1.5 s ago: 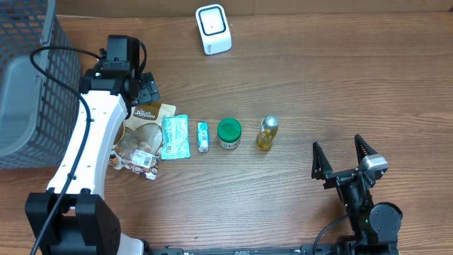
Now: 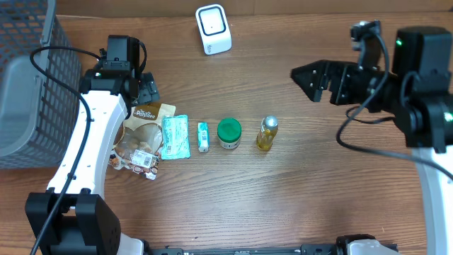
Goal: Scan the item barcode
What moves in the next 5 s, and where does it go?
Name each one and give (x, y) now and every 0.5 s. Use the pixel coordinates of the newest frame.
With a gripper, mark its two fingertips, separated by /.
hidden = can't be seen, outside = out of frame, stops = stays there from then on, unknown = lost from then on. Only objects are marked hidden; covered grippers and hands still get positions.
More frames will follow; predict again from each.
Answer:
robot's right gripper: (293, 75)/(321, 73) (257, 98)/(283, 99) (264, 111)/(291, 115) (260, 120)/(289, 124) (256, 126)/(286, 129) (252, 130)/(287, 133) (257, 131)/(284, 133) (252, 132)/(287, 134) (257, 133)/(283, 135) stops

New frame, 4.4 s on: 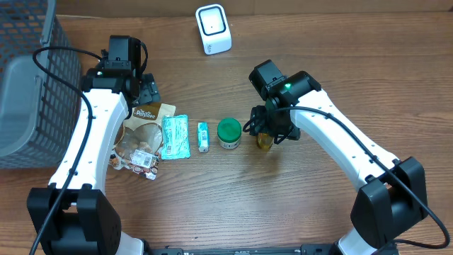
yellow bottle with silver cap: (267, 133) (266, 133) (266, 133) (266, 134) (265, 134) (259, 126) (254, 101) (249, 91) stops
robot's right gripper: (257, 133)/(283, 135) (257, 133)/(282, 134) (255, 134)/(279, 136) (258, 139)/(280, 140) (260, 135)/(275, 136) (255, 131)/(265, 132) (266, 95)/(273, 98) (261, 95)/(266, 97) stops

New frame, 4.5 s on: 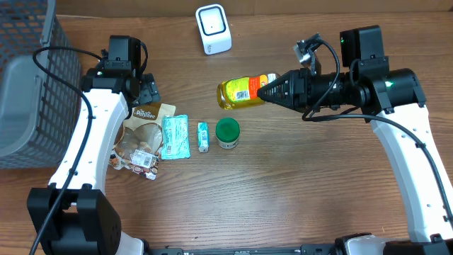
yellow bottle with silver cap: (249, 91) (250, 93) (250, 94) (251, 98) (248, 104) (247, 102) (247, 83) (244, 53) (227, 35) (219, 21) (214, 15)
robot's right gripper: (262, 95)/(267, 97) (262, 94)/(267, 97) (262, 95)/(267, 97) (263, 99)/(268, 102) (252, 111)/(259, 112) (256, 109)/(265, 110) (261, 98)/(270, 97) (253, 55)/(263, 51) (231, 43)/(238, 34) (216, 25)/(222, 16) (214, 19)/(218, 9)

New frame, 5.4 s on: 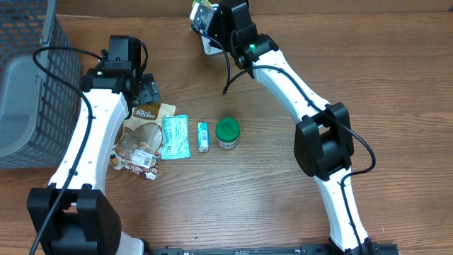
yellow bottle with silver cap: (212, 16) (210, 18) (211, 18) (217, 15) (253, 18) (323, 82) (348, 108) stops
robot's right gripper: (213, 25)/(217, 15) (213, 31)/(217, 22) (214, 33)/(218, 24) (215, 25)/(220, 16) (273, 35)/(284, 31) (341, 92)/(352, 95) (342, 105)/(358, 110) (334, 96)/(369, 109) (319, 64)/(353, 79) (263, 59)/(296, 66) (261, 59)/(294, 66)

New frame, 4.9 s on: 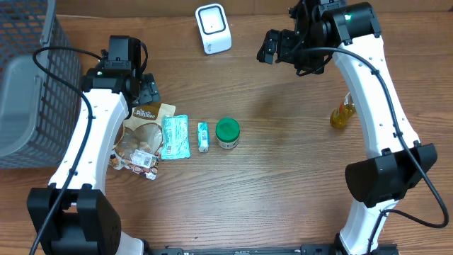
robot's right gripper: (261, 59)/(294, 66) (261, 59)/(294, 66) (261, 59)/(294, 66) (261, 59)/(294, 66) (261, 59)/(294, 66) (261, 59)/(294, 66) (261, 59)/(294, 66) (260, 56)/(293, 63) (263, 63)/(297, 70) (232, 100)/(267, 104) (217, 117)/(251, 121)

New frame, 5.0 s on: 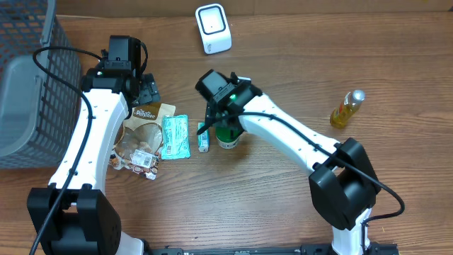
jar with green lid: (227, 133) (227, 133) (229, 135) (231, 136) (233, 137) (240, 133) (256, 121) stops
robot's right gripper: (217, 117)/(251, 121) (221, 124)/(253, 128) (221, 131)/(253, 135) (224, 132)/(255, 131) (223, 136)/(246, 129) (232, 129)/(250, 126) (246, 117)/(271, 121) (245, 119)/(271, 121) (242, 115)/(274, 123) (245, 116)/(266, 125) (247, 117)/(264, 120)

